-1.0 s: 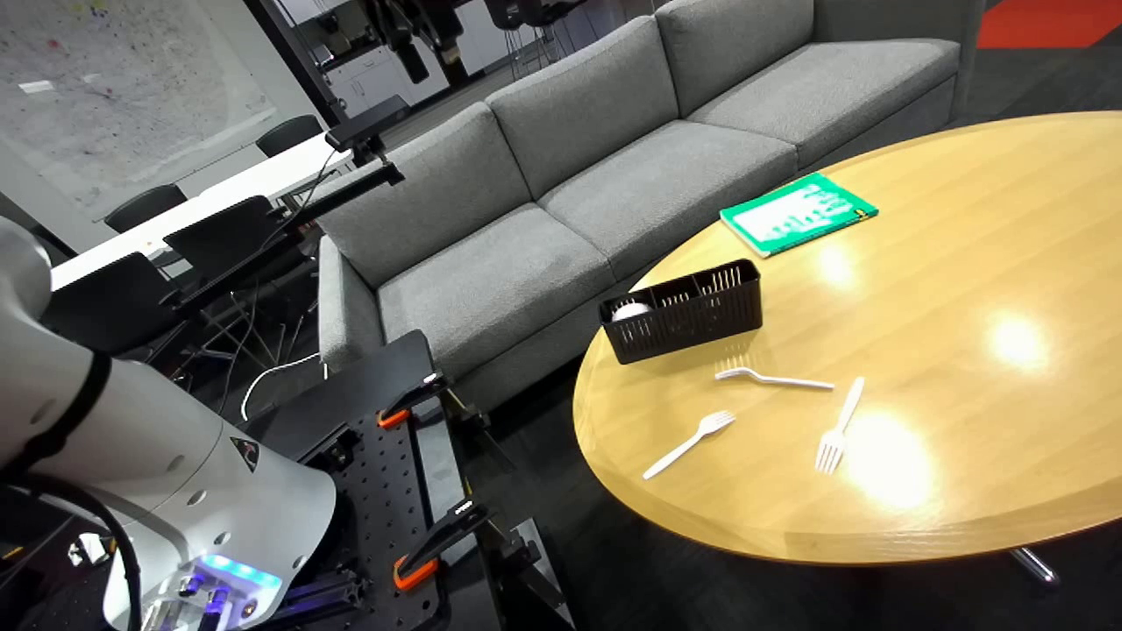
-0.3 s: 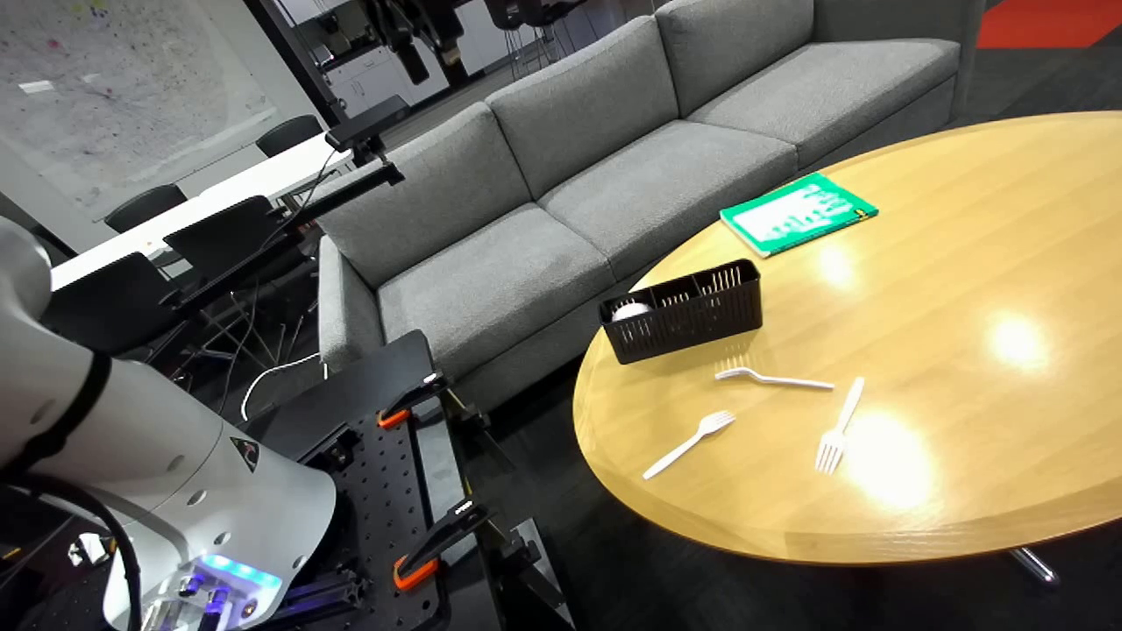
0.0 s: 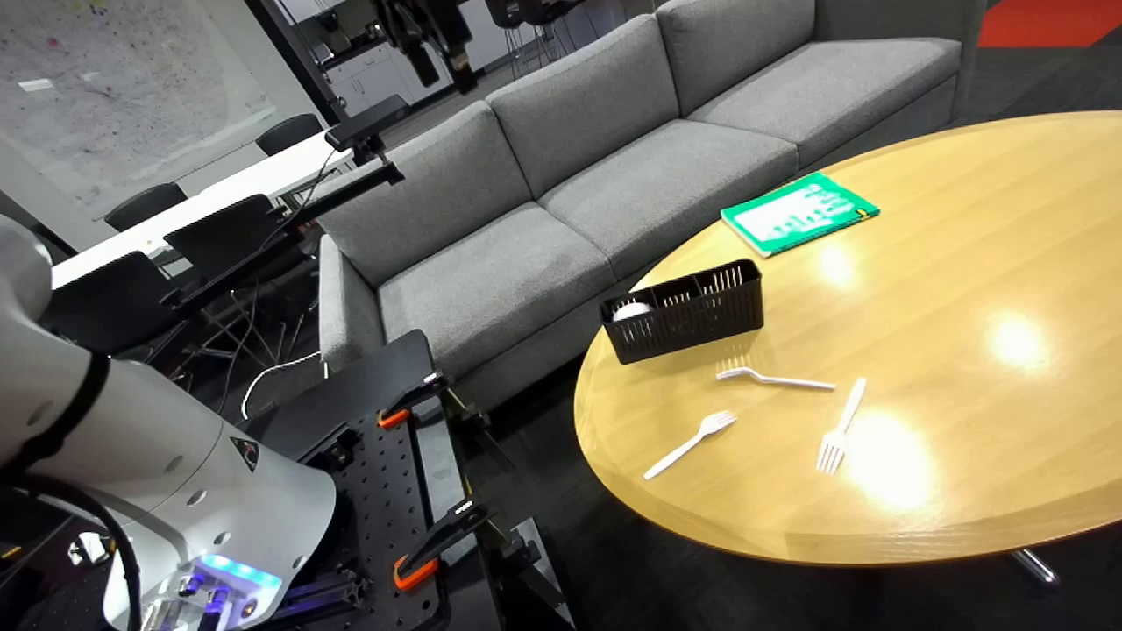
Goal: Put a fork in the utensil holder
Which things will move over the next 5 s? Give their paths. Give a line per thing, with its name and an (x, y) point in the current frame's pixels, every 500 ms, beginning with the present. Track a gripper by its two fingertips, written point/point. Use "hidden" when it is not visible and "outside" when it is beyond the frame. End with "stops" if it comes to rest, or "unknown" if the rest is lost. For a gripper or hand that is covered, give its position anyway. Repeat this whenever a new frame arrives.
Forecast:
white plastic fork: (773, 379) (773, 379) (773, 379) (773, 379) (773, 379) (773, 379) (773, 379) (773, 379) (773, 379) (782, 372) (801, 327)
gripper: (468, 90)/(433, 83) (587, 193)/(563, 161) (651, 249)/(649, 206) (697, 308)/(715, 262) (703, 312)/(722, 267) (732, 357)/(750, 309) (750, 380)/(767, 333) (761, 394)/(777, 349) (772, 388)/(779, 369) (786, 377)/(787, 374) (812, 334)/(813, 332)

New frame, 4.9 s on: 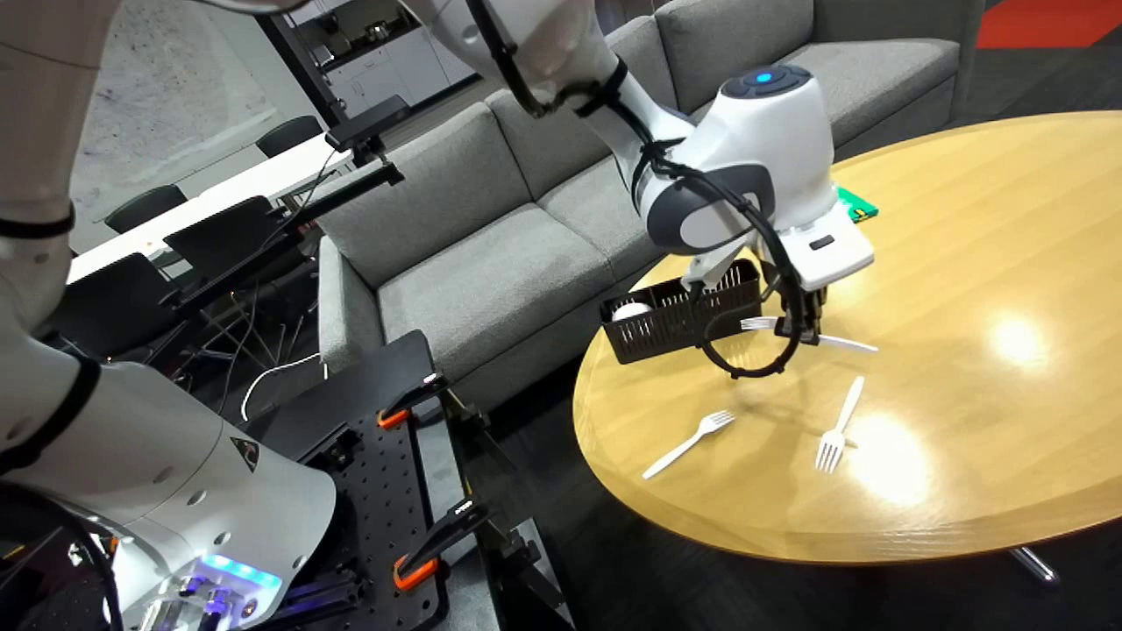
white plastic fork: (806, 335) (765, 279) hidden hidden hidden hidden hidden hidden hidden hidden (703, 298)
gripper: (811, 341)/(812, 338) (773, 286)/(774, 283) (693, 235)/(694, 232) (662, 209)/(664, 206) (678, 209)/(680, 207) (699, 227)/(702, 226) (706, 255)/(708, 253) (710, 271)/(724, 261) (701, 274)/(741, 248) (696, 259)/(739, 221) (689, 243)/(728, 197)

